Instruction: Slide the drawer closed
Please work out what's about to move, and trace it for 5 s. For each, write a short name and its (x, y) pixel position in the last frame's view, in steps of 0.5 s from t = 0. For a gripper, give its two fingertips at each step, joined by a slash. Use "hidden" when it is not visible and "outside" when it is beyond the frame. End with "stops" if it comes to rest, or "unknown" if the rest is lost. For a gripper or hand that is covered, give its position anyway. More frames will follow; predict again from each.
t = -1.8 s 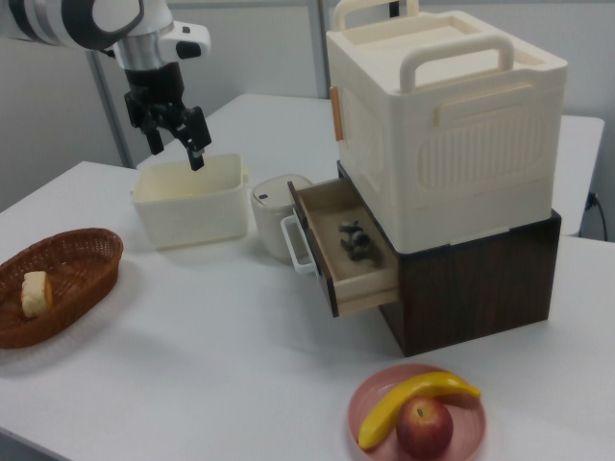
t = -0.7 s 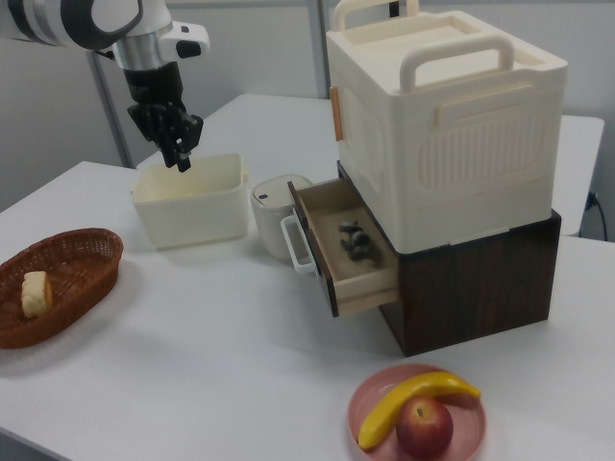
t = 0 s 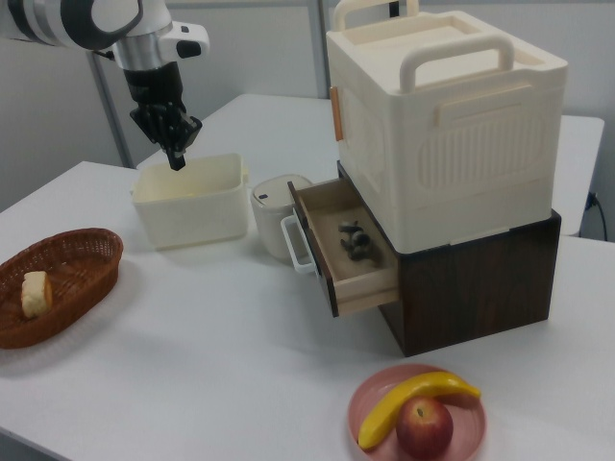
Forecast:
gripper: (182, 170)/(181, 169) (181, 171)/(181, 171) (181, 174)/(181, 174) (166, 190)/(166, 190) (178, 201)/(178, 200) (207, 216)/(206, 216) (240, 229)/(240, 229) (247, 224)/(247, 224) (258, 233)/(258, 233) (276, 238)/(276, 238) (289, 241)/(289, 240)

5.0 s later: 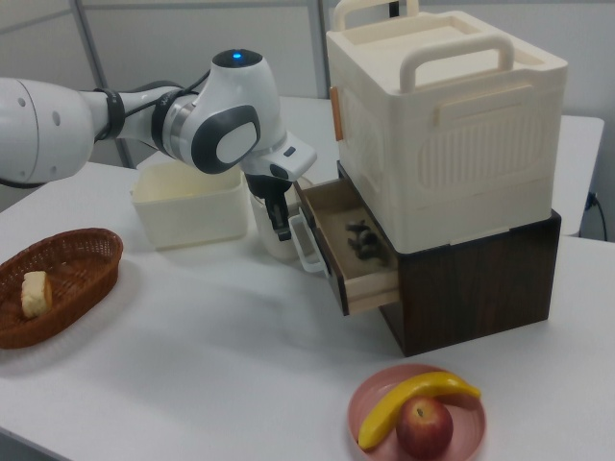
wooden drawer with white handle: (347, 244) (351, 243) (356, 242) (360, 241) (364, 240) (365, 239) (365, 239) (365, 239) (365, 239) (367, 238) (370, 237)
gripper: (289, 241)/(288, 240) (302, 235)/(302, 235) (323, 226)/(323, 225) (328, 229)/(328, 228) (331, 229)/(331, 228) (339, 227)/(339, 227) (338, 225)/(338, 225) (324, 216)/(324, 216) (306, 228)/(306, 227) (325, 235)/(325, 235) (347, 243)/(347, 242)

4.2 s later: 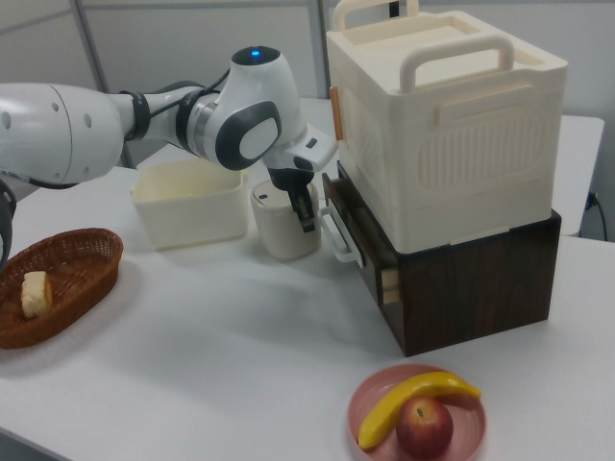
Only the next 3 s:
gripper: (312, 231)/(312, 231) (342, 237)/(342, 236) (346, 243)/(346, 243) (253, 226)/(252, 225) (215, 188)/(191, 188) (215, 176)/(179, 164) (204, 184)/(168, 170)

